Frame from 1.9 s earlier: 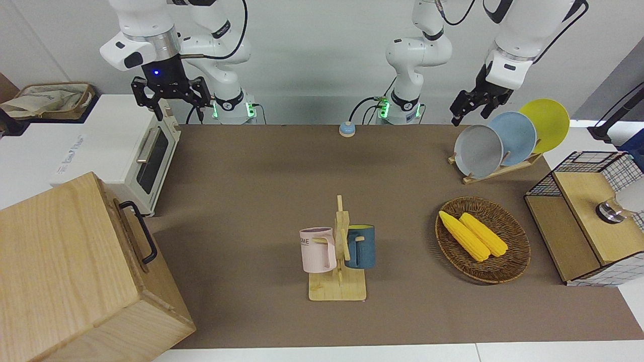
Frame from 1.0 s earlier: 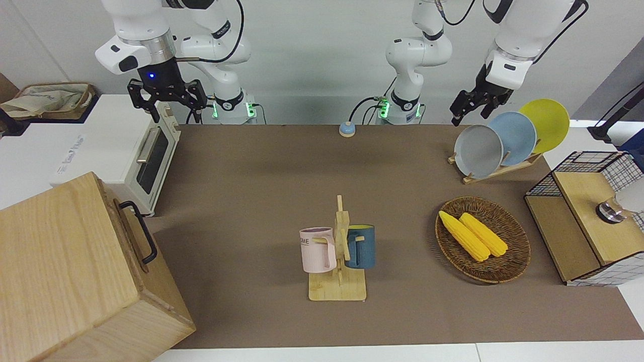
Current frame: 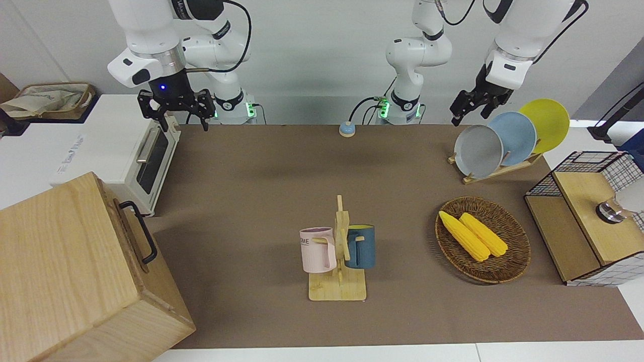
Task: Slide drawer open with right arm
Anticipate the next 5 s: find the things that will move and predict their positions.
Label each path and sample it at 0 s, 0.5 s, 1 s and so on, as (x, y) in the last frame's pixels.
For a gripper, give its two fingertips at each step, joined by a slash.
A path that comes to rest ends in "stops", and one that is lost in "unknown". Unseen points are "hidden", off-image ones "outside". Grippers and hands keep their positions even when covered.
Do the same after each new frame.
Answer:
left gripper: (165, 131)/(206, 131) (167, 138)/(208, 138) (168, 139)/(208, 139) (169, 143)/(210, 143) (173, 155)/(213, 154) (175, 164)/(214, 163) (177, 168)/(217, 166) (179, 168)/(219, 167) (179, 164)/(217, 166) (179, 162)/(210, 170) (188, 175)/(211, 184)

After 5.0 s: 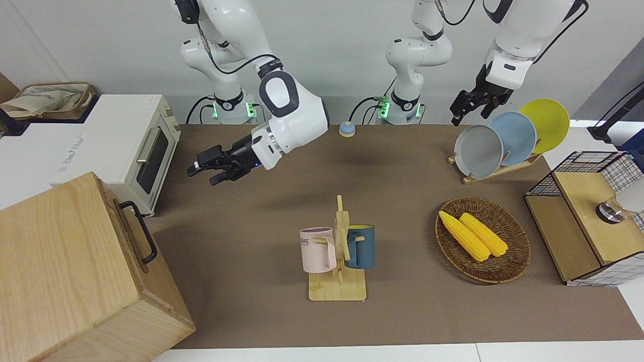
wooden drawer with black handle: (76, 269) (76, 269) (78, 269) (80, 267) (83, 266) (91, 262) (124, 246) (151, 232) (174, 220) (184, 214) (184, 216)
small green box: hidden hidden hidden hidden hidden (115, 240) (144, 227) (171, 212) (195, 198) (206, 192) (207, 194)
left gripper: (188, 175)/(211, 184) (164, 193)/(186, 205) (148, 207)/(167, 219) (144, 213)/(156, 222) (140, 219)/(146, 226) (144, 219)/(148, 225) (176, 202)/(180, 208) (204, 187)/(208, 193) (228, 173)/(232, 179) (237, 165)/(243, 172) (230, 158)/(247, 172)

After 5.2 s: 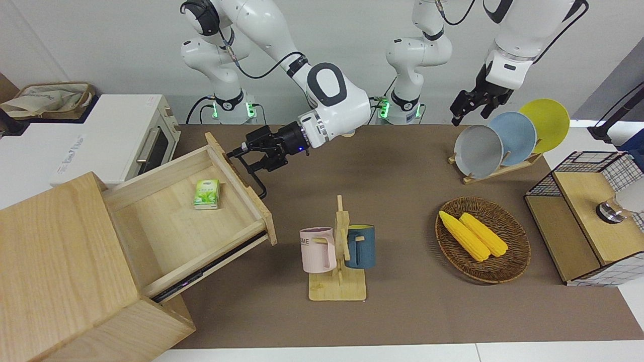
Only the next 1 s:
left gripper: (227, 155)/(249, 172) (248, 147)/(266, 164) (250, 141)/(276, 155)

